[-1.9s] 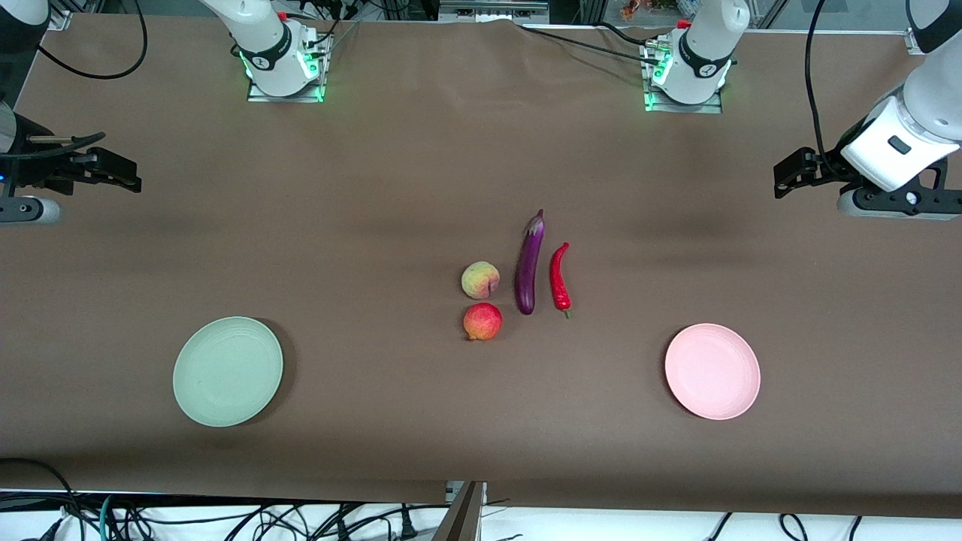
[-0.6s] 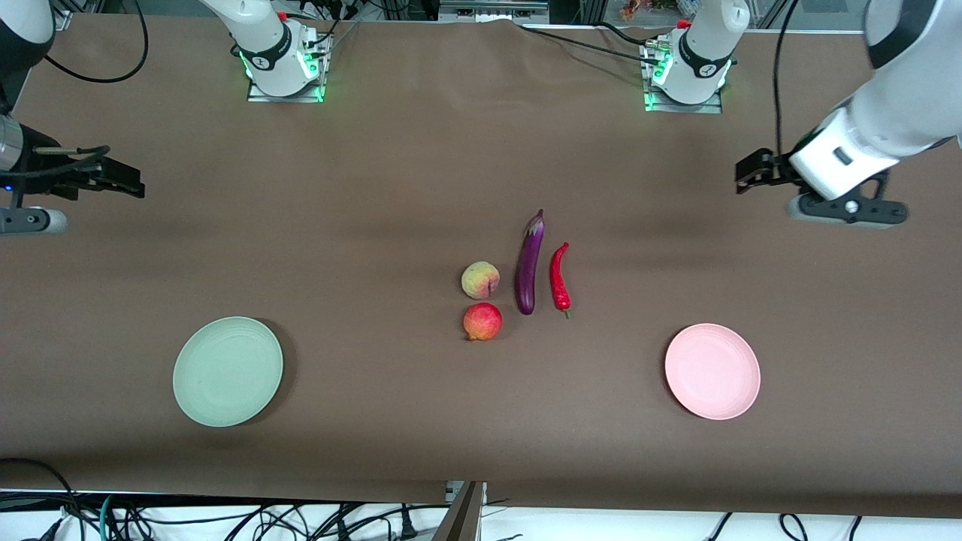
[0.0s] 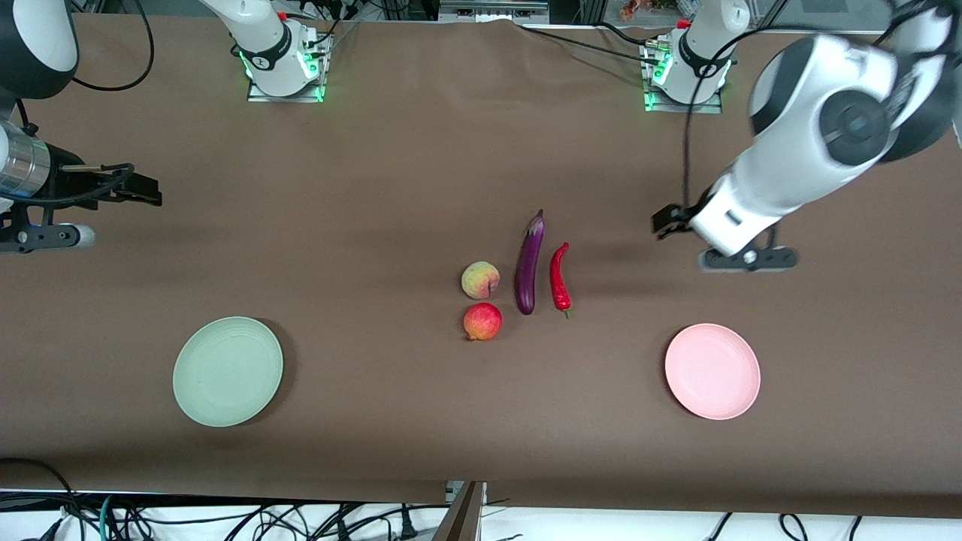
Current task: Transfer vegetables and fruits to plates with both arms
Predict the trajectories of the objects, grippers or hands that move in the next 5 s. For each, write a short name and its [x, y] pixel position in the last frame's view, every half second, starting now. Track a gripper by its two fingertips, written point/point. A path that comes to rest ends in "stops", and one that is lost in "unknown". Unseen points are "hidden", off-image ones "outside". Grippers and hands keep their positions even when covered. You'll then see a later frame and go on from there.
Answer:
red chili pepper: [561, 280] [561, 280] hidden hidden hidden hidden [723, 365] [709, 368] stops
robot's left gripper: [657, 236]/[708, 236] [563, 280]/[606, 274] [542, 294]/[581, 289] [549, 288]/[565, 287] [567, 302]/[578, 301] [675, 335]/[688, 335] [715, 363]/[727, 367] [694, 369]/[706, 373] [685, 366]/[723, 380] [691, 351]/[735, 365] [674, 314]/[718, 331]
robot's right gripper: [99, 204]/[157, 201] [104, 206]/[162, 202] [112, 210]/[169, 205] [112, 219]/[170, 215] [113, 219]/[171, 214] [120, 220]/[177, 215] [222, 256]/[274, 254] [368, 285]/[414, 290] [430, 285]/[472, 289] [449, 281]/[489, 285] [452, 286]/[491, 289]

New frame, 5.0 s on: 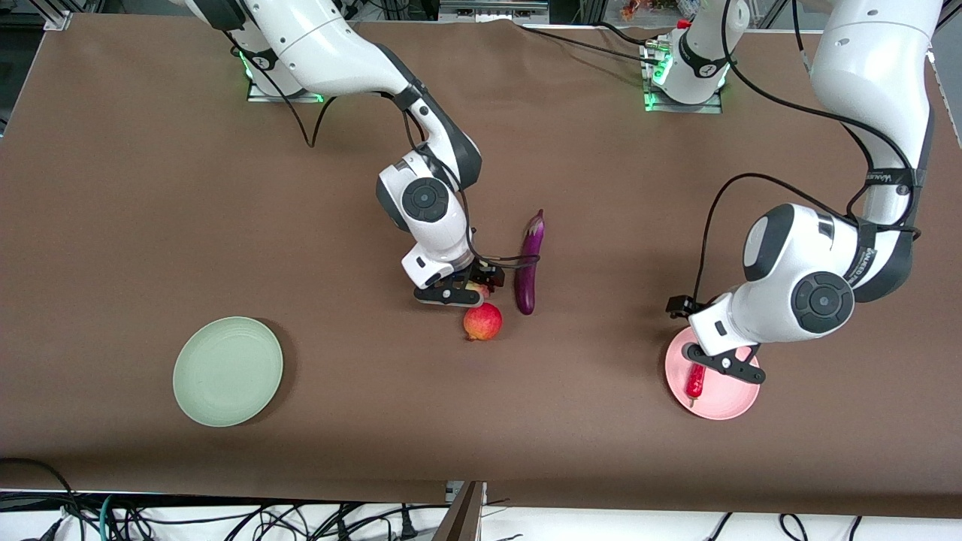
purple eggplant: [529, 264] [529, 264] [529, 264] [529, 265] [535, 267] [540, 270] [633, 310] [728, 342] [730, 353] [727, 361] [720, 360]
yellow-pink peach: [475, 286] [405, 297] [336, 308] [269, 320] [240, 341] [212, 362] hidden [194, 356] stops
robot's left gripper: [674, 314]/[718, 331] [675, 293]/[718, 310] [626, 272]/[671, 285] [550, 248]/[590, 258] [510, 250]/[540, 257] [525, 259]/[540, 262] [627, 299]/[644, 302] [724, 330]/[741, 334] [720, 340]/[736, 344] [717, 349]/[734, 353] [712, 354]/[755, 363]
robot's right gripper: [452, 286]/[491, 289] [462, 289]/[490, 292] [411, 306]/[440, 308] [240, 337]/[273, 334] [190, 364]/[223, 358] [190, 378]/[227, 371] [234, 382]/[279, 373] [378, 354]/[420, 352] [438, 338]/[478, 336] [453, 330]/[493, 326] [460, 334]/[498, 331]

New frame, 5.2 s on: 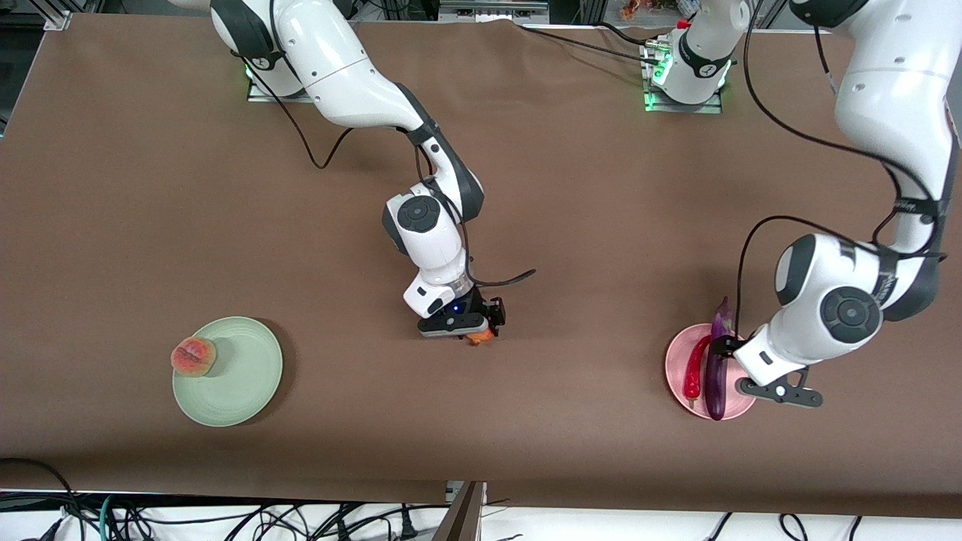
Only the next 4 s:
red pomegranate: [478, 323] [418, 340] [297, 359] [230, 368] [246, 373] stops
robot's left gripper: [721, 355]/[768, 364] [772, 318]/[830, 324] [808, 247]/[873, 249] [802, 207]/[864, 207] [800, 200]/[861, 199] stops
robot's right gripper: [463, 337]/[494, 334] [409, 356]/[443, 352] [268, 383]/[302, 368] [218, 387]/[248, 367] [232, 396]/[266, 373] [213, 371]/[252, 344] [137, 287]/[190, 275] [103, 200]/[163, 193] [76, 175]/[137, 171]

